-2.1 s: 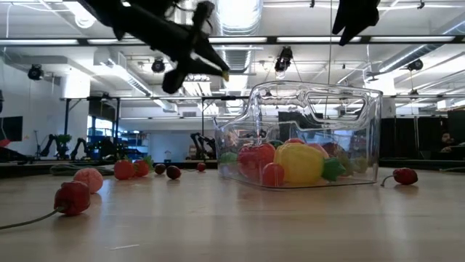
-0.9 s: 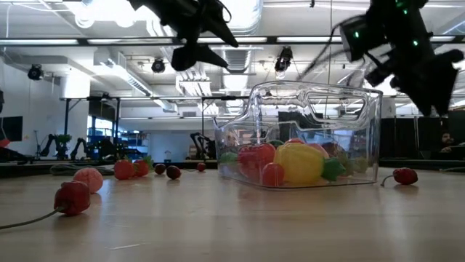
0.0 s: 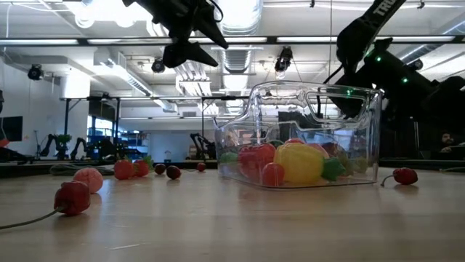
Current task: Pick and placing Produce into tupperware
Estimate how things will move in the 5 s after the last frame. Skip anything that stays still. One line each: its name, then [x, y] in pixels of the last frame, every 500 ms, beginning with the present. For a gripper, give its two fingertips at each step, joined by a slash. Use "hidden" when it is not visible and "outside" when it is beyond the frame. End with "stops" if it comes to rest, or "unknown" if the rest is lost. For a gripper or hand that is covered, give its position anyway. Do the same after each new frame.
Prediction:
small dark red fruit: [371, 163] [371, 163] [371, 163] [371, 163] [371, 163] [371, 163] [371, 163] hidden hidden [299, 62] hidden
robot's right gripper: outside outside outside outside outside outside outside outside [413, 142]/[415, 142] [312, 58]/[314, 67] [284, 54]/[284, 70]

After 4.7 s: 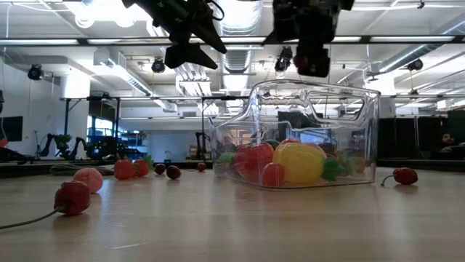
robot's left gripper: [217, 67]/[225, 54] [213, 70]/[221, 58] [151, 111]/[164, 109] [149, 158]/[160, 160] [158, 164]/[167, 167] [158, 171]/[166, 172] [159, 166]/[164, 168] [158, 165]/[164, 167] [157, 166]/[160, 168] [155, 166]/[157, 168] [155, 166]/[156, 167]
robot's right gripper: [301, 60]/[302, 69] [279, 52]/[280, 72] [300, 59]/[311, 68] [310, 55]/[321, 62] [310, 55]/[321, 62] stops

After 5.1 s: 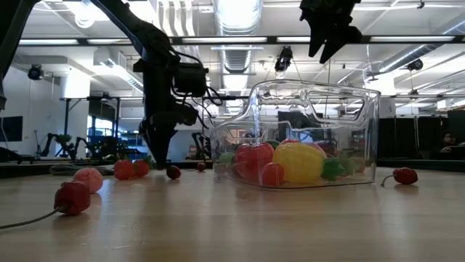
dark purple grape: [161, 165] [209, 113] [246, 91] hidden hidden hidden hidden hidden hidden hidden hidden
robot's left gripper: [158, 163]/[160, 164] [217, 102]/[218, 97] [247, 108]/[250, 98] [246, 104]/[254, 80] [205, 97]/[216, 85] [193, 84]/[204, 78] [189, 86]/[198, 85] stops
robot's right gripper: [312, 58]/[322, 64] [315, 59]/[324, 65] [329, 63]/[339, 68] [357, 86]/[366, 90] [355, 128]/[374, 131] [351, 154]/[374, 156] [348, 157]/[373, 159] [349, 165]/[372, 166] [352, 168]/[367, 169] [356, 169]/[368, 169] [353, 169]/[375, 168]

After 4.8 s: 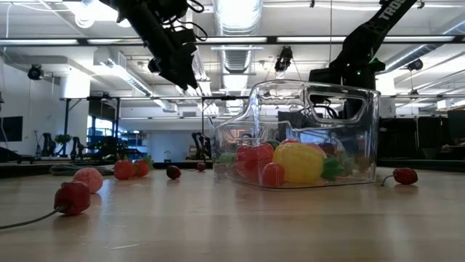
red strawberry: [354, 165] [353, 164] [352, 162] [337, 140] [301, 88] hidden hidden hidden hidden hidden hidden
robot's left gripper: [187, 88]/[196, 87] [187, 88]/[196, 87] [187, 88]/[196, 87] [187, 88]/[196, 87] [177, 95]/[189, 92] [157, 103]/[172, 99] [149, 119]/[165, 116] [129, 148]/[145, 148] [124, 160]/[141, 161] [128, 168]/[145, 168] [125, 174]/[136, 174]
robot's right gripper: [357, 169]/[373, 169] [352, 168]/[375, 167] [354, 168]/[370, 168] [329, 141]/[342, 144] [292, 68]/[294, 80] [282, 77]/[287, 87] [272, 49]/[286, 59] [281, 53]/[294, 61] stops

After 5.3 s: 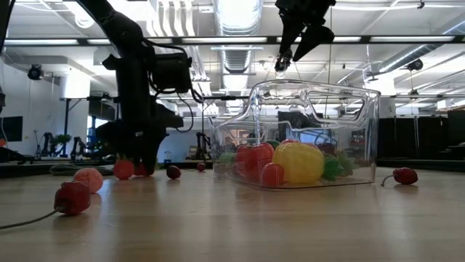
red strawberry: [142, 167] [143, 167] [162, 149] [205, 110] [231, 110] [230, 152] [227, 164] stops
robot's left gripper: [136, 172]/[147, 172] [139, 171]/[150, 171] [140, 171]/[149, 171] [214, 101]/[219, 95] [233, 109]/[238, 100] [233, 118]/[246, 99] [230, 86]/[244, 58] [177, 83]/[190, 62] [153, 79]/[162, 66] [152, 82]/[159, 72] [153, 90]/[162, 81]
robot's right gripper: [282, 54]/[294, 61] [282, 54]/[294, 62] [282, 54]/[294, 62] [286, 57]/[300, 62] [314, 69]/[329, 71] [350, 52]/[361, 56] [399, 63]/[391, 75] [418, 117]/[412, 130] [430, 144]/[421, 148] [422, 170]/[407, 163] [411, 173]/[400, 168]

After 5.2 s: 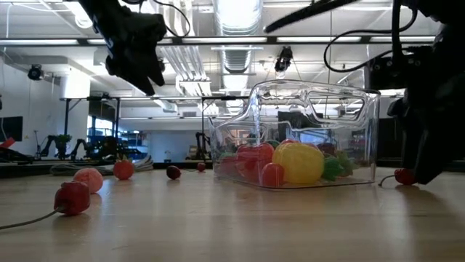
clear plastic container: [296, 136] [296, 136] [296, 136] [295, 136] [294, 136] [294, 136] [294, 136] [288, 136] [284, 135] stops
red cherry with stem: [405, 176] [407, 176] [413, 172] [371, 122] [317, 61] [343, 140] [351, 172] [344, 172] stops
robot's right gripper: [417, 181]/[405, 175] [412, 182]/[404, 177] [416, 181]/[412, 179] [397, 98]/[394, 99] [315, 62]/[317, 65] [311, 72]/[320, 78] [378, 127]/[367, 126] [340, 145]/[329, 145] [366, 163]/[352, 161] [354, 167]/[340, 166] [350, 171]/[336, 170]

